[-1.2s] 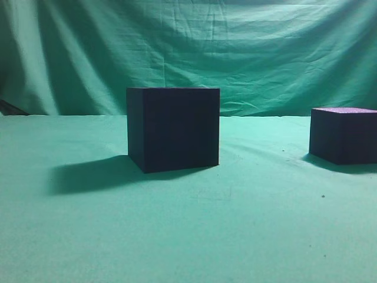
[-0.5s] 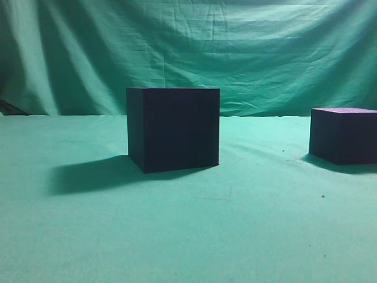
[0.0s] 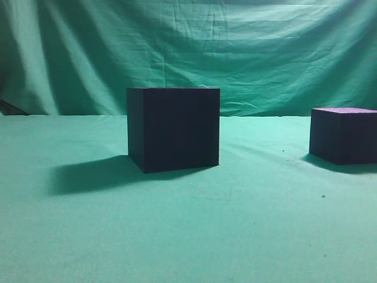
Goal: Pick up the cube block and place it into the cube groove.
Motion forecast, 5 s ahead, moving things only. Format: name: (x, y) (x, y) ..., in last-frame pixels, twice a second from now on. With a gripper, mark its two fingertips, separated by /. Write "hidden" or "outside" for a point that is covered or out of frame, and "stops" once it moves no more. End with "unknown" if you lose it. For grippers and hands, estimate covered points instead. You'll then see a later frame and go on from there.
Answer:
small purple cube block: (346, 135) (346, 135) (346, 135) (346, 135) (346, 135) (344, 129) (304, 64) (199, 26) (161, 43) (170, 59) (181, 67)
robot gripper: outside outside outside outside (347, 88)/(376, 84) (322, 122)/(370, 115) (285, 64)/(328, 58) (173, 17)/(224, 19) (134, 37)/(187, 38) (146, 57)/(196, 55) (157, 65)/(206, 61)

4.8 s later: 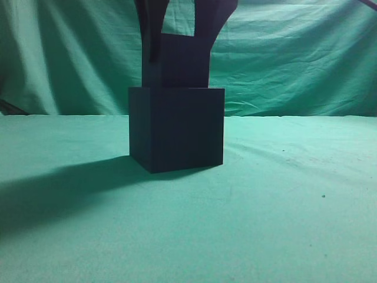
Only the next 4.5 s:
small purple cube block: (176, 64) (184, 70) (186, 73) hidden hidden hidden hidden hidden hidden hidden
large dark box with cube groove: (177, 129) (184, 129) (188, 130) stops
robot gripper: (153, 62)/(201, 59) (160, 70)/(209, 64) (161, 74)/(210, 67) outside outside outside outside outside outside outside

